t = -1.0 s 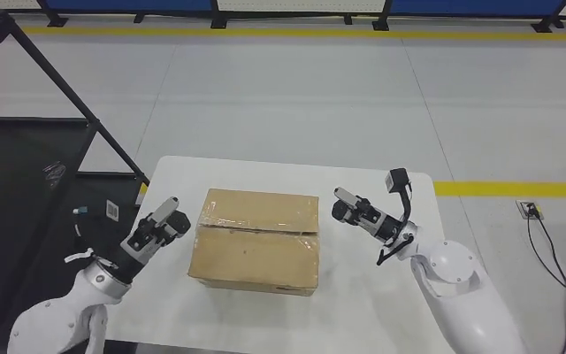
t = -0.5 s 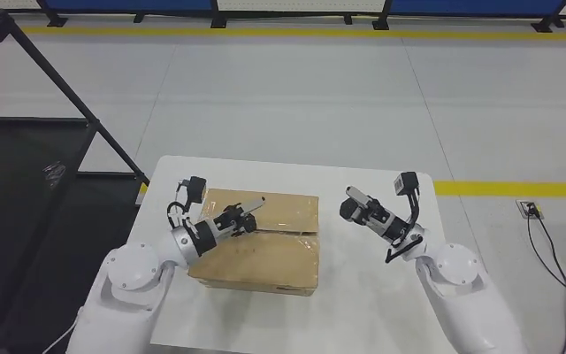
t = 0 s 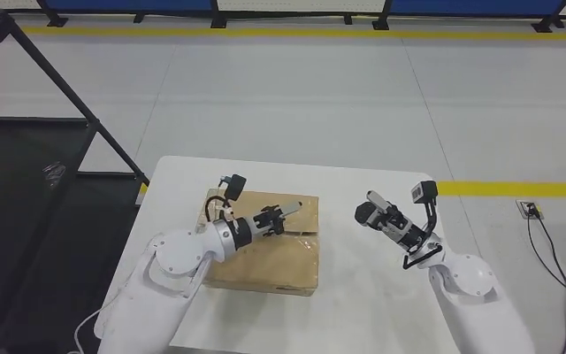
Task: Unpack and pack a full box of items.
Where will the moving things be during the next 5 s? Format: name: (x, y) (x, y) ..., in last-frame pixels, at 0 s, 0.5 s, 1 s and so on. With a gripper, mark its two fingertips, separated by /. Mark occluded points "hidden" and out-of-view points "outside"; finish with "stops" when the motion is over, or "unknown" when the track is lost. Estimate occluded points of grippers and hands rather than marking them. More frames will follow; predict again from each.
robot's left gripper: (279, 221)/(301, 202) (295, 217)/(319, 198) (314, 224)/(342, 209) (269, 189)/(280, 167) (196, 206)/(190, 180) (213, 210)/(210, 184) (206, 218)/(200, 192) (188, 226)/(174, 201) (169, 240)/(148, 217) (160, 252)/(135, 230) (167, 251)/(143, 230)
robot's right gripper: (370, 192)/(358, 209) (376, 191)/(363, 208) (381, 192)/(366, 209) (365, 189)/(347, 206) (301, 202)/(302, 224) (288, 215)/(297, 233) (267, 213)/(282, 231) (239, 209)/(259, 229) (208, 209)/(233, 231) (179, 208)/(208, 228) (184, 201)/(213, 221)

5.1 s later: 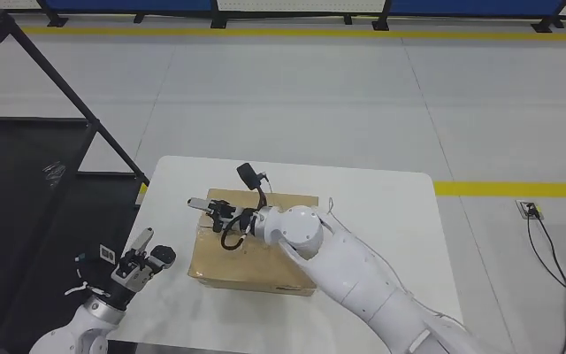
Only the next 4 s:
robot's left gripper: (170, 250)/(147, 229) (180, 244)/(161, 222) (184, 239)/(166, 216) (182, 235)/(166, 211) (185, 231)/(171, 206) (188, 235)/(178, 210) (176, 228)/(160, 203) (163, 226)/(141, 201) unknown
robot's right gripper: (190, 200)/(218, 221) (233, 203)/(258, 223) (263, 208)/(291, 222) (292, 209)/(311, 231) (315, 214)/(325, 239) (308, 217)/(319, 242) (338, 203)/(341, 228) (355, 202)/(354, 224) unknown

